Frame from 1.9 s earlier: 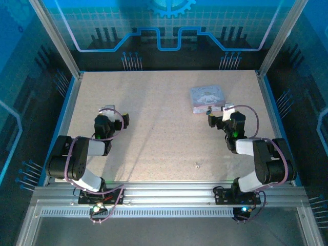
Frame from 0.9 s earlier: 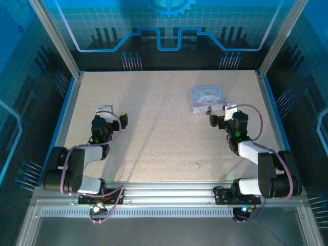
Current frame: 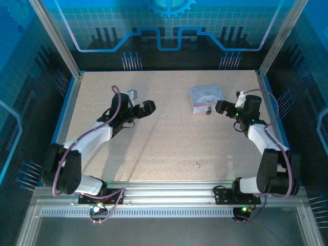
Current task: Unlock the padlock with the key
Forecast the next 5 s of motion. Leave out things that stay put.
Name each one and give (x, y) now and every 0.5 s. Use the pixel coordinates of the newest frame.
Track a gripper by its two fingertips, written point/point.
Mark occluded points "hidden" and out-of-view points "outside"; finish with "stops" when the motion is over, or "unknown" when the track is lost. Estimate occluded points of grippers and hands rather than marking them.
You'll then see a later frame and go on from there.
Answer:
blue and pink tin box: (207, 99) (207, 99) (207, 99) (206, 100) (202, 102) (194, 107) (185, 113) (181, 115) stops
small blue padlock: (209, 111) (209, 111) (209, 111) (207, 112) (203, 114) (195, 119) (182, 125) (176, 127) stops
robot's left gripper: (141, 110)/(154, 106) (169, 109)/(181, 105) (181, 106)/(192, 101) (185, 104)/(195, 99) (185, 105)/(195, 101) (177, 111)/(186, 107) (167, 111)/(177, 106) (164, 109)/(175, 104) (153, 108)/(165, 103) (153, 129)/(166, 126) (157, 140)/(170, 138)
robot's right gripper: (218, 104)/(233, 108) (215, 94)/(228, 99) (212, 92)/(223, 96) (209, 93)/(219, 97) (205, 94)/(215, 98) (198, 101)/(208, 104) (188, 112)/(199, 114) (186, 118)/(197, 120) (190, 121)/(204, 122) (189, 151)/(202, 149) (196, 167)/(204, 165)

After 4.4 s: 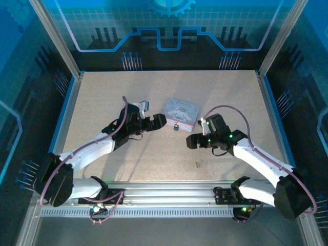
small silver key: (197, 165) hidden hidden hidden hidden hidden hidden hidden hidden (184, 149) (183, 145)
robot's left gripper: (153, 122)/(166, 119) (157, 140)/(169, 138) (158, 140)/(171, 137) (158, 140)/(171, 138) (158, 140)/(171, 138) (158, 140)/(171, 138) (158, 140)/(171, 138) (158, 140)/(171, 138) (158, 140)/(169, 136) (165, 141)/(174, 136) (177, 142)/(183, 139)
robot's right gripper: (188, 142)/(202, 140) (194, 165)/(205, 163) (195, 166)/(202, 164) (195, 167)/(201, 165) (195, 167)/(200, 166) (196, 168)/(200, 167) (197, 167)/(199, 167) (197, 167)/(197, 167) (192, 163)/(193, 163) (186, 150)/(186, 150) (185, 147)/(185, 147)

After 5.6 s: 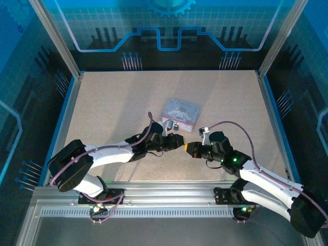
small silver key: (183, 145) (182, 143) (180, 140) (180, 139) (180, 139) (180, 139) hidden hidden (181, 130) (179, 113) (174, 107)
robot's left gripper: (182, 142)/(185, 141) (183, 142)/(184, 142) (179, 135)/(180, 135) (180, 136)/(180, 136) (181, 136)/(181, 136) (181, 136)/(181, 136) (181, 136)/(181, 136) (175, 133)/(179, 133) (161, 133)/(172, 133) (159, 136)/(171, 138) (159, 134)/(171, 135)
robot's right gripper: (185, 146)/(186, 146) (185, 146)/(187, 146) (186, 142)/(190, 142) (182, 143)/(184, 143) (179, 143)/(181, 142) (179, 141)/(181, 141) (180, 140)/(180, 140) (182, 142)/(182, 142) (184, 133)/(184, 133) (180, 116)/(180, 116) (175, 110)/(175, 110)

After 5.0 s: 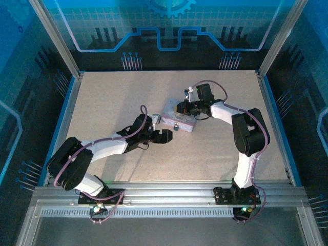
blue and pink tin box: (181, 115) (180, 115) (174, 119) (172, 121) stops
small blue padlock: (176, 127) (176, 127) (168, 130) (166, 132) (166, 132) (166, 132) (166, 132) hidden hidden hidden hidden
small silver key: (174, 107) (174, 108) (167, 112) (165, 114) stops
robot's left gripper: (159, 134)/(171, 135) (159, 134)/(171, 135) (161, 133)/(172, 134) (160, 135)/(170, 137) (160, 135)/(169, 138) (161, 134)/(170, 137) (162, 133)/(170, 136) (164, 133)/(171, 135) stops
robot's right gripper: (175, 110)/(175, 110) (175, 112)/(175, 112) (168, 116)/(168, 116) (166, 118)/(166, 118) stops

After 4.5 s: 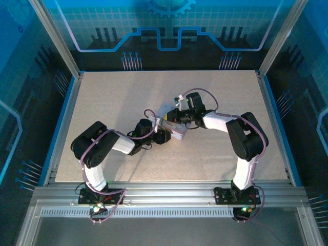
small silver key: (165, 115) (165, 115) (165, 115) (165, 116) (169, 118) (181, 126) (186, 135) (186, 143) (183, 143) (180, 143) (178, 142)
robot's left gripper: (166, 133)/(171, 134) (166, 133)/(171, 134) (167, 134)/(172, 134) (170, 134)/(173, 135) (172, 138)/(175, 138) stops
robot's right gripper: (165, 119)/(166, 119) (165, 119)/(166, 119) (165, 118)/(166, 118) (165, 119)/(166, 119) (170, 121)/(170, 121) (182, 126)/(183, 126) (186, 137)/(187, 137) (188, 146)/(189, 146) (183, 148)/(184, 147) (182, 148)/(182, 148) (180, 146)/(180, 146)

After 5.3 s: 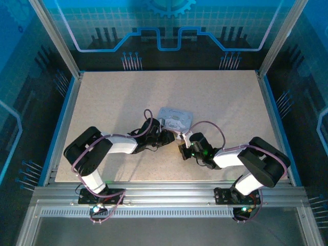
small silver key: (178, 141) (178, 141) (178, 141) (177, 140) (178, 140) (178, 139) (177, 138) (177, 137) (177, 136) (178, 134) (178, 133)
robot's right gripper: (179, 145)/(180, 145) (180, 146)/(180, 145) (179, 145)/(180, 144) (179, 144)/(179, 144) (179, 143)/(179, 143) (179, 142)/(179, 142) (179, 141)/(179, 141) (179, 140)/(179, 140) (179, 139)/(179, 139) (179, 137)/(179, 136) (179, 136)/(179, 136)

